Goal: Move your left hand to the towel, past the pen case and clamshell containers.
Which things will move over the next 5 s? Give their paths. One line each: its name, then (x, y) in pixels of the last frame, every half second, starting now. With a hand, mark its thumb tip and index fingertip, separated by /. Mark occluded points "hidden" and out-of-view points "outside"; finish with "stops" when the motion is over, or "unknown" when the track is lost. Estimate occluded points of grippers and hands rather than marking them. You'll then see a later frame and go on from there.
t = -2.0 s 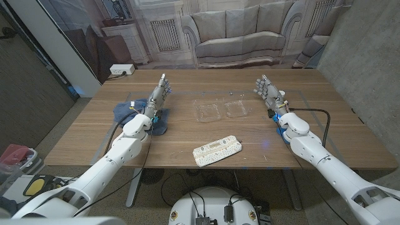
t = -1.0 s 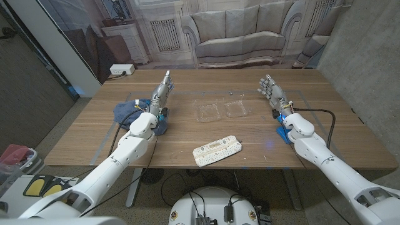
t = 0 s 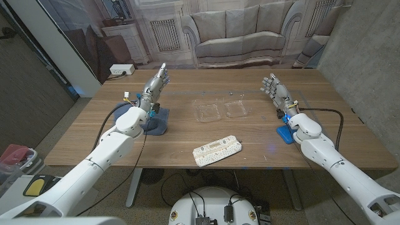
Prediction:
left robot hand: (164, 64)/(167, 71) (159, 66)/(163, 72) (152, 66)/(158, 71) (146, 65)/(153, 69) (141, 64)/(149, 67) (137, 63)/(144, 64) (131, 63)/(138, 63) (125, 63)/(130, 62) (120, 63)/(124, 62) (117, 65)/(117, 63) (113, 67)/(111, 63)
right robot hand: (272, 74)/(264, 79) (274, 75)/(266, 80) (275, 76)/(267, 80) (276, 76)/(268, 80) (278, 77)/(269, 81) (279, 77)/(271, 81) (279, 77)/(270, 80) (279, 76)/(269, 80) (278, 74)/(270, 79) stops

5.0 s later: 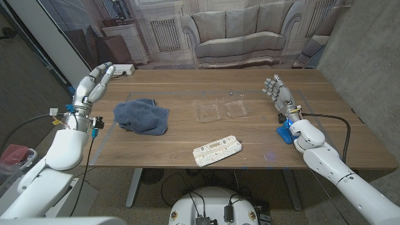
left robot hand: (113, 67)/(111, 63) (110, 70)/(104, 65) (112, 72)/(102, 65) (116, 74)/(103, 66) (120, 75)/(103, 66) (126, 78)/(108, 67) (132, 80)/(113, 68) (135, 81)/(115, 69) (134, 82)/(116, 70) (135, 82)/(116, 71) (136, 84)/(117, 73)
right robot hand: (276, 75)/(266, 79) (275, 76)/(266, 80) (274, 76)/(264, 81) (274, 76)/(264, 80) (274, 76)/(264, 80) (276, 75)/(267, 80) (282, 75)/(273, 79) (285, 75)/(274, 79) stops

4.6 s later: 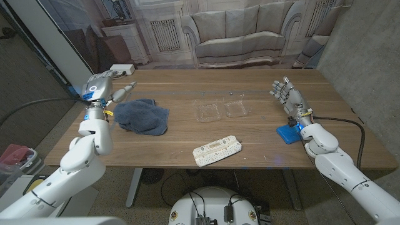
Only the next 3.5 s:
left robot hand: (136, 83)/(116, 72) (136, 84)/(117, 74) (136, 86)/(118, 76) (136, 86)/(118, 77) (136, 89)/(119, 81) (138, 91)/(122, 85) (141, 94)/(125, 89) (142, 95)/(127, 91)

